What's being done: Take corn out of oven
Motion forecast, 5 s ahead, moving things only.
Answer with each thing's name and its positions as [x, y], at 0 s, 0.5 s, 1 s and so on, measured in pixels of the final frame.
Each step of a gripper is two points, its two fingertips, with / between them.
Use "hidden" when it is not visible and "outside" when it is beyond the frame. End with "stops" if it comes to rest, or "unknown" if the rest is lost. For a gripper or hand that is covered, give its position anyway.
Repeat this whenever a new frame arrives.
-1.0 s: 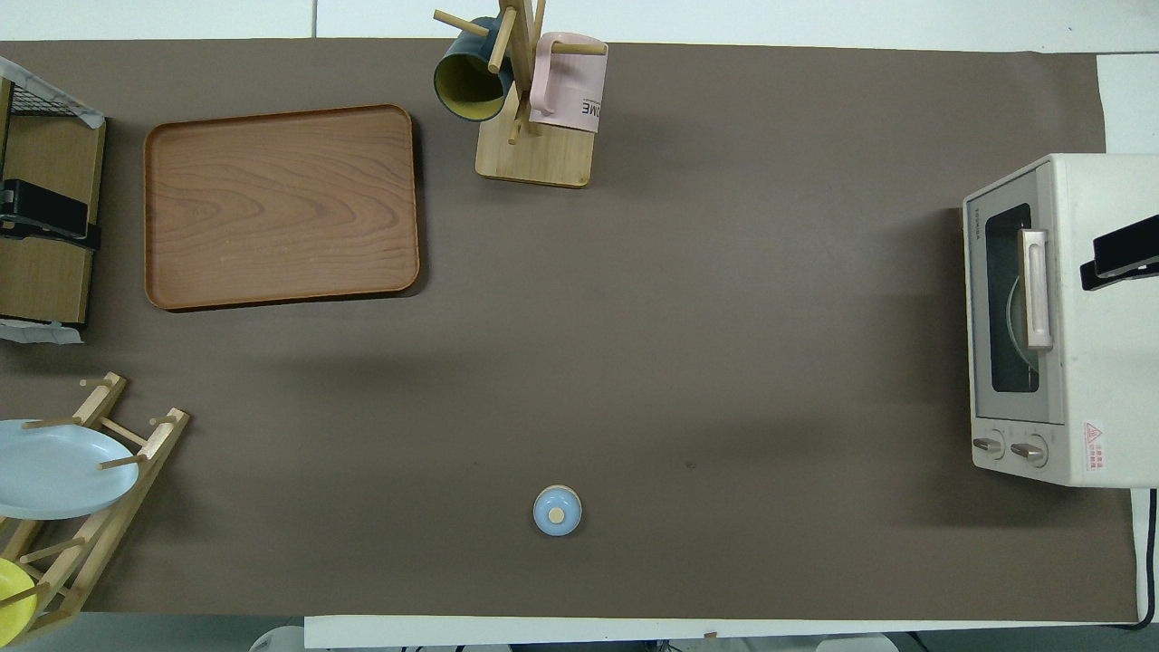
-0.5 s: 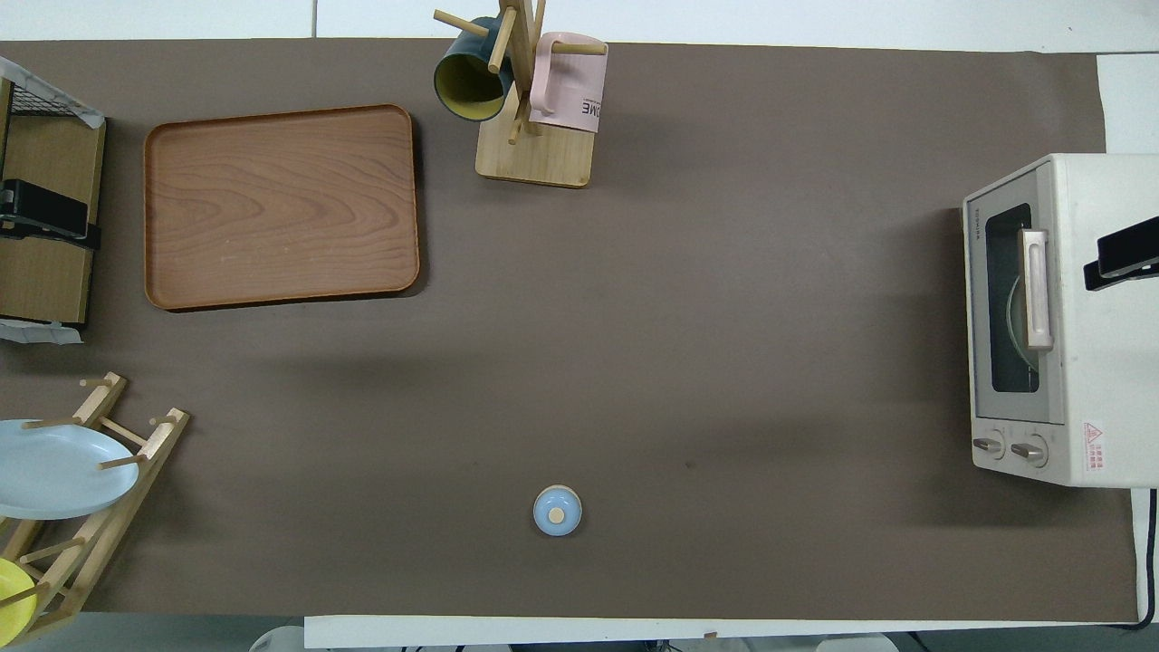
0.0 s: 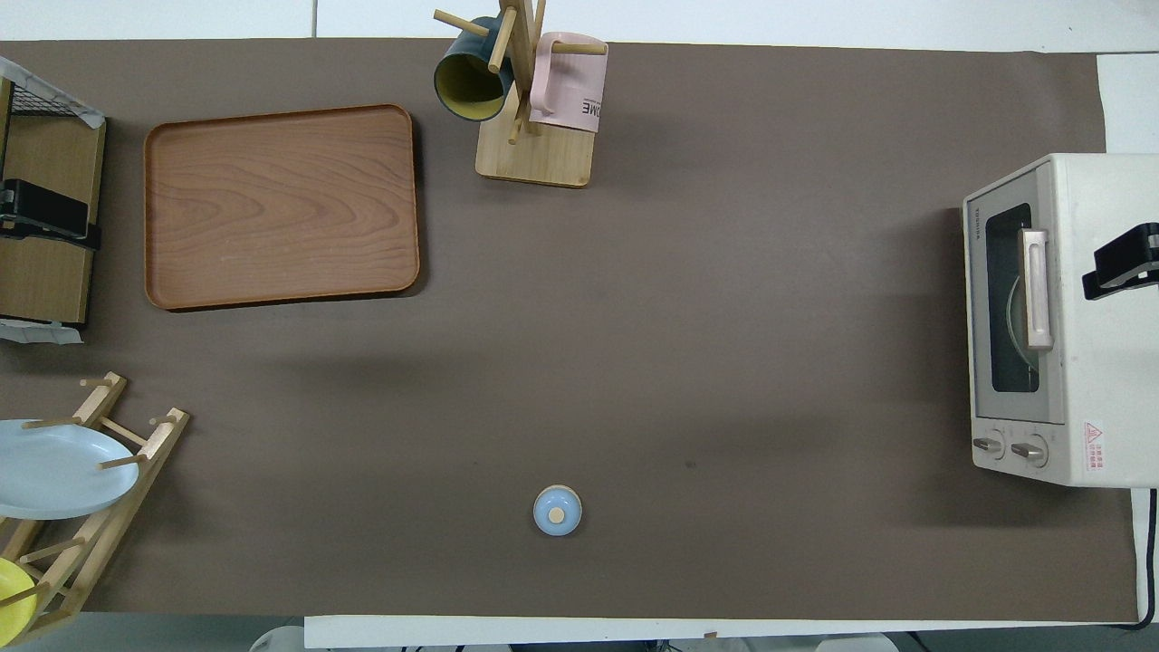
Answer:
toaster oven door: [1014, 293] [1014, 293] [1014, 293] [1006, 294] [946, 299] [913, 308] stops
robot's right gripper: outside/[1091, 288] [1076, 260]/[1075, 260] [1046, 285]/[1045, 285] [1027, 287]/[1027, 287] [895, 272]/[894, 272] [838, 253]/[838, 253] [853, 241]/[834, 241] [932, 283]/[889, 277] [944, 294]/[905, 292] [949, 312]/[919, 312] [923, 310]/[920, 310]

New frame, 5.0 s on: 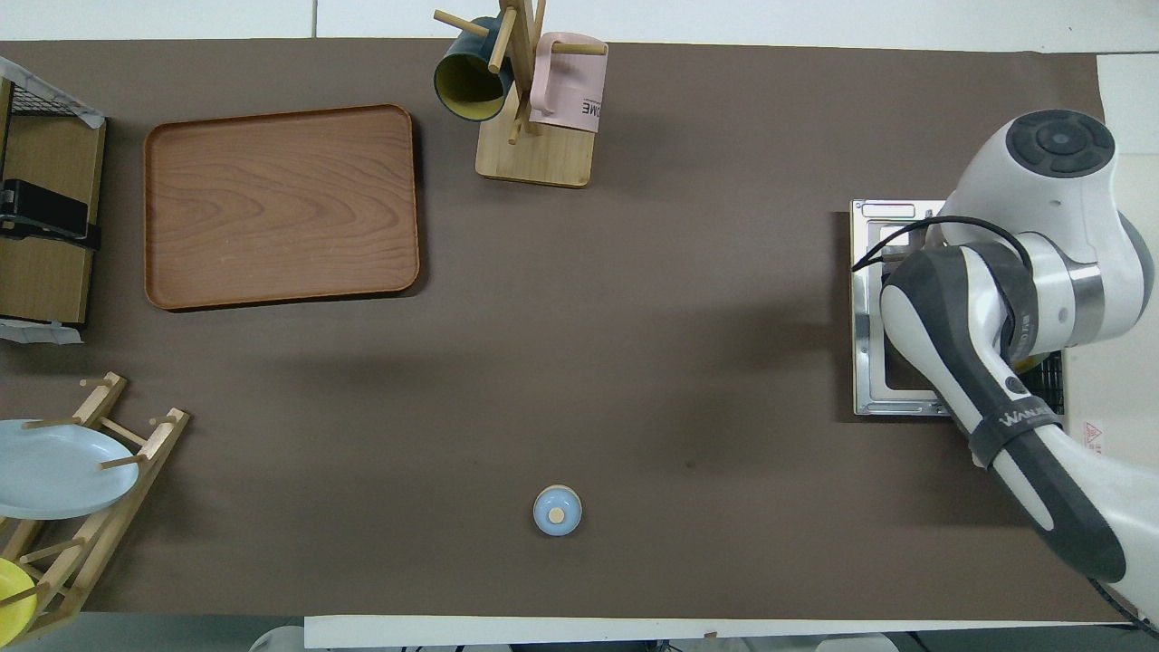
toaster oven door: [913, 308] [913, 308] [913, 308] [913, 308] [913, 308] [913, 308] [913, 308] [913, 308] [922, 305] [988, 297] [1014, 293]
light green plate: [987, 322] [849, 308] [611, 330] [554, 331] stops
yellow corn cob: [996, 330] [858, 310] [613, 334] [558, 333] hidden [558, 333] [539, 325] [435, 265] [311, 195] [288, 193] [278, 192]
robot's left gripper: [86, 237]/outside [86, 237]/outside [86, 239]/outside [108, 261]/[13, 271] [369, 303]/[294, 313] [553, 316]/[489, 331] [557, 317]/[521, 328] [440, 249]/[401, 252] [326, 189]/[289, 189] [305, 189]/[268, 188] [290, 166]/[224, 165]
robot's right gripper: [925, 310]/[921, 310] [790, 298]/[788, 298] [540, 323]/[539, 323] [499, 313]/[481, 308] [621, 254]/[602, 249] [776, 273]/[775, 273] [827, 296]/[826, 296] [844, 300]/[844, 300] [868, 284]/[867, 284] [994, 266]/[992, 266] [1040, 268]/[988, 270]

